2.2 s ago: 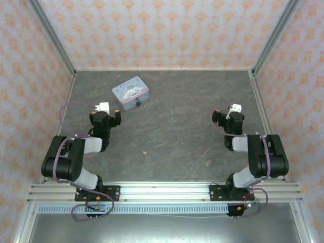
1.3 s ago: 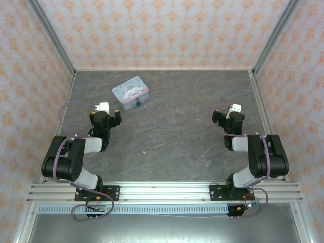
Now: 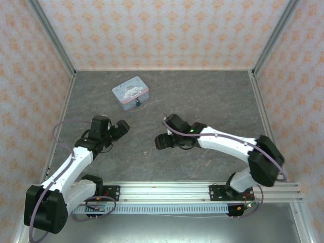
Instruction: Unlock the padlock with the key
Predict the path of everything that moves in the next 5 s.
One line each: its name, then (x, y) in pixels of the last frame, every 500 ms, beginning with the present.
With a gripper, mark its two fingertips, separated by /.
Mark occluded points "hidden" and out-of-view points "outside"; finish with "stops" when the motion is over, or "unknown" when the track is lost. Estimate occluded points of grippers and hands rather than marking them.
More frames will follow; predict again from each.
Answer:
small silver key: (145, 152) hidden hidden hidden hidden hidden hidden hidden hidden (150, 122) (143, 116)
robot's left gripper: (114, 137)/(126, 126) (111, 144)/(124, 134) (109, 147)/(123, 136) (109, 147)/(123, 136) (109, 148)/(123, 137) (109, 148)/(123, 137) (109, 147)/(123, 137) (110, 147)/(124, 135) (128, 135)/(134, 122) (138, 122)/(135, 109) (140, 122)/(136, 109)
robot's right gripper: (159, 143)/(171, 141) (145, 150)/(153, 146) (139, 152)/(146, 148) (140, 153)/(145, 151) (143, 153)/(147, 151) (147, 152)/(149, 151) (152, 152)/(152, 152) (156, 148)/(156, 148) (157, 133)/(157, 133) (152, 121)/(152, 121) (145, 114)/(145, 114)

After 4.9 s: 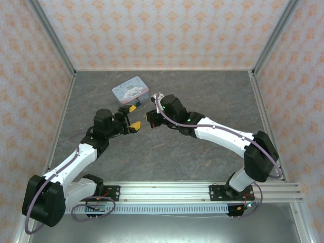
small silver key: (145, 116) (137, 118) (138, 118) (139, 118) (140, 117) (140, 117) hidden (139, 100) (148, 99) (149, 96) hidden
robot's left gripper: (140, 122)/(136, 108) (142, 121)/(138, 109) (141, 118)/(138, 110) (140, 117)/(139, 112) (140, 116)/(139, 113) (140, 116)/(139, 114) (139, 115)/(139, 115) (137, 93)/(137, 93) (148, 88)/(148, 88) stops
robot's right gripper: (147, 115)/(147, 115) (140, 117)/(140, 117) (141, 119)/(141, 119) (142, 118)/(142, 118) (142, 117)/(142, 117) (143, 116)/(143, 116) (145, 117)/(146, 117) (152, 107)/(157, 107) (150, 99)/(151, 99) (149, 98)/(150, 98) (148, 96)/(148, 96)

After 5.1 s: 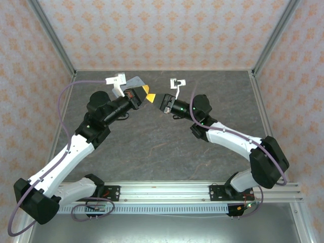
small silver key: hidden hidden hidden hidden (144, 102) (142, 105) (143, 103) (144, 102) (147, 99) (149, 99) (150, 100)
robot's left gripper: (148, 87)/(148, 87) (141, 87)/(144, 86) (139, 92)/(142, 90) (142, 108)/(143, 101) (147, 107)/(144, 95) (145, 104)/(142, 96) (144, 101)/(143, 99) (144, 101)/(144, 101) (147, 89)/(147, 89) (152, 92)/(152, 92) (152, 92)/(152, 92)
robot's right gripper: (148, 96)/(148, 96) (152, 101)/(152, 101) (153, 102)/(153, 102) (154, 97)/(154, 97) (147, 99)/(147, 99) (146, 103)/(146, 103) (147, 104)/(147, 104) (149, 105)/(151, 105) (157, 105)/(159, 104) (151, 100)/(152, 99) (150, 100)/(150, 100)

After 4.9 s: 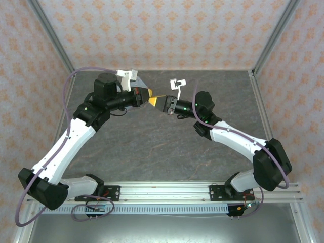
small silver key: (150, 99) (151, 100) (151, 101) (151, 101) (153, 101) (161, 107) (173, 114) (175, 116) (182, 117) (193, 116) (202, 119)
light blue tin box: (131, 93) (131, 93) (131, 93) (131, 93) (131, 93) (131, 93) (131, 93) (131, 93) (133, 97) (139, 104) (151, 113)
small teal padlock: hidden hidden hidden hidden hidden (138, 103) (138, 103) (138, 103) (137, 108) (135, 117) hidden
robot's left gripper: (151, 92)/(151, 92) (153, 93)/(153, 93) (153, 93)/(153, 93) (154, 93)/(154, 93) (151, 92)/(156, 91) (130, 90)/(143, 85) (133, 90)/(147, 86) (141, 85)/(154, 82) (143, 89)/(156, 86) (149, 105)/(162, 104) (156, 120)/(171, 119)
robot's right gripper: (150, 100)/(150, 100) (152, 102)/(153, 101) (151, 103)/(152, 103) (150, 103)/(150, 103) (151, 104)/(151, 104) (164, 110)/(164, 110) (176, 117)/(176, 117) (178, 119)/(178, 119) (182, 121)/(182, 121) (194, 119)/(194, 119) (204, 122)/(204, 122)

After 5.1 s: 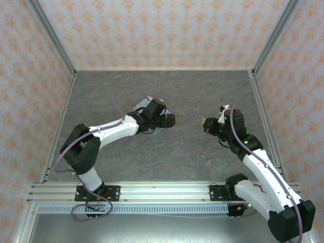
small silver key: (203, 119) (205, 121) (200, 123) (195, 121) (188, 118) (180, 112) (178, 108) stops
light blue tin box: (153, 114) (167, 113) stops
robot's left gripper: (158, 121)/(172, 120) (174, 117)/(188, 116) (173, 113)/(189, 113) (155, 110)/(171, 112) (147, 124)/(162, 129) (148, 126)/(159, 128) (153, 128)/(162, 131) (156, 124)/(165, 126) (158, 123)/(164, 125) (159, 123)/(165, 125) (161, 123)/(165, 125)
robot's right gripper: (205, 122)/(205, 122) (206, 125)/(206, 125) (202, 127)/(202, 127) (196, 124)/(196, 124) (190, 122)/(190, 122) (180, 113)/(180, 113) (178, 111)/(178, 111) stops

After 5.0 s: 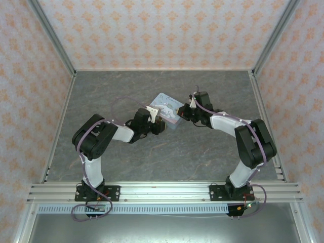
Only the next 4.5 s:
small silver key: (178, 110) (178, 107) (182, 122) (177, 129) (172, 131) (171, 131) stops
robot's left gripper: (161, 123)/(165, 124) (163, 126)/(165, 126) (164, 129)/(166, 128) stops
robot's right gripper: (178, 113)/(178, 113) (178, 110)/(178, 110) (185, 125)/(185, 125) (176, 133)/(176, 133) (174, 133)/(174, 133) (173, 132)/(173, 132) stops

